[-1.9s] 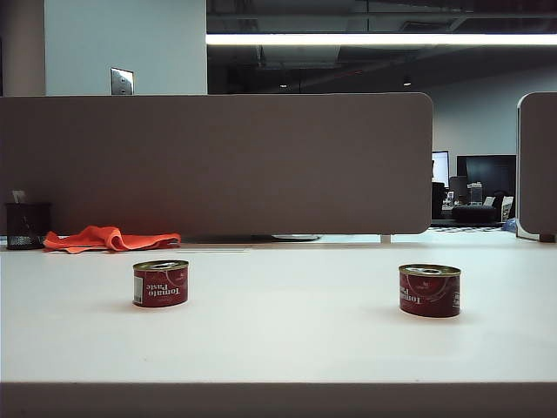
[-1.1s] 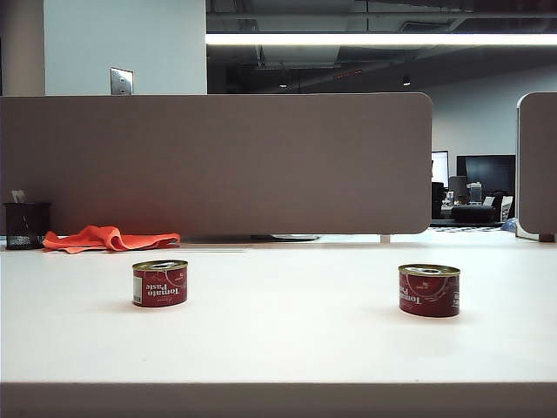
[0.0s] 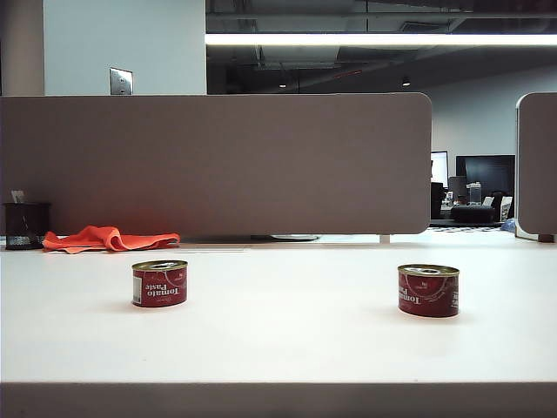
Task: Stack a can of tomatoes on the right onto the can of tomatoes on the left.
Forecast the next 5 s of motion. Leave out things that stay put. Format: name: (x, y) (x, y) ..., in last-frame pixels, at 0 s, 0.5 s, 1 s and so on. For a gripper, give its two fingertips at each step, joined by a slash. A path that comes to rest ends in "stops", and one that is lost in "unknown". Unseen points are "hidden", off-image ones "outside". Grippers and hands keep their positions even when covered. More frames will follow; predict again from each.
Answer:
dark red tomato paste can: (430, 290) (430, 290) (430, 290) (430, 290) (430, 290) (430, 290) (437, 290) (400, 225) (259, 150) (179, 211) (170, 228)
robot's right gripper: outside outside (413, 125)/(477, 127) (388, 210)/(450, 213) (388, 250)/(452, 248) (391, 278)/(455, 273) (409, 287)/(454, 283) (390, 240)/(432, 239) (237, 134)/(278, 142) (142, 205)/(189, 204) (142, 226)/(188, 223)

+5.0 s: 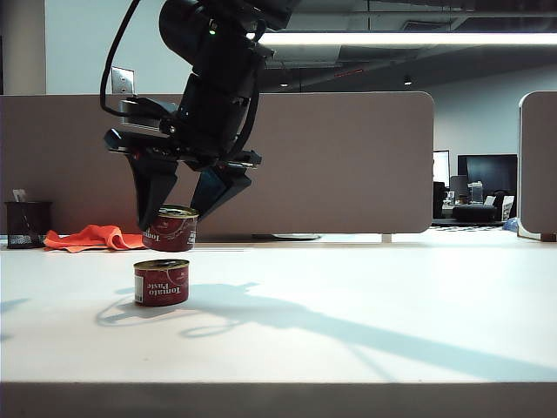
dark red tomato paste can: (170, 228) (161, 242) (159, 247) stops
robot's right gripper: (142, 226)/(188, 223) (124, 234)/(177, 233) (129, 137)/(185, 146) outside outside outside outside outside outside outside outside

